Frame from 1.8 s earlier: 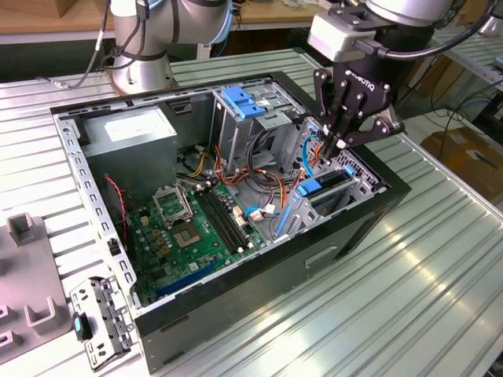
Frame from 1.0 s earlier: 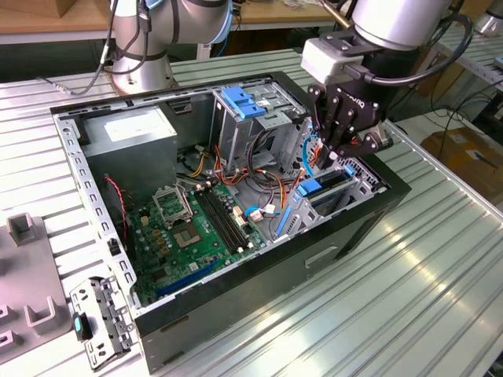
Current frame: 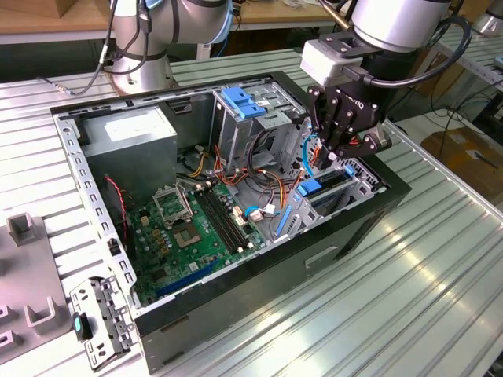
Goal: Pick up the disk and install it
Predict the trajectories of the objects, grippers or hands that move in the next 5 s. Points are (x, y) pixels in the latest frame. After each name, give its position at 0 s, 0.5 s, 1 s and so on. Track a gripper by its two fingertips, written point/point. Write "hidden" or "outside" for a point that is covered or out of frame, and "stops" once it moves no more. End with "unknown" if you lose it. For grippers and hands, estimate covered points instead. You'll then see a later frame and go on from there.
multicoloured SATA power cable: (315, 156) (315, 156) (315, 156) (316, 155) (316, 154) (317, 153) (317, 152) (317, 151) (319, 149) stops
gripper: (325, 163)/(325, 164) (325, 163)/(325, 164) (326, 163)/(327, 163) (330, 161)/(330, 161) (330, 160)/(331, 161) (335, 157)/(335, 157) (341, 154)/(341, 154) (341, 153)/(342, 153) (343, 150)/(343, 150) (346, 149)/(347, 149) (351, 147)/(351, 147)

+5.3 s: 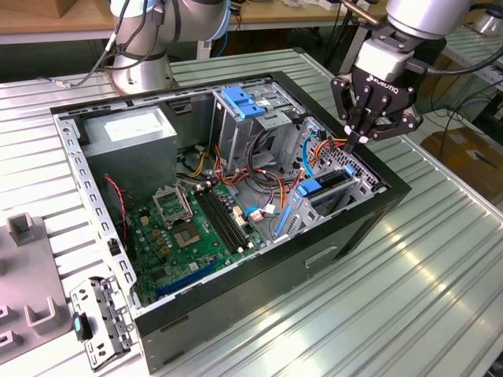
gripper: (351, 147)/(351, 147) (358, 144)/(359, 144) (364, 139)/(364, 139) (365, 137)/(365, 137) (365, 136)/(365, 136) (364, 136)/(365, 136) (364, 134)/(364, 135) (362, 133)/(362, 134) (358, 131)/(363, 133) (355, 131)/(364, 134) (353, 131)/(366, 134)

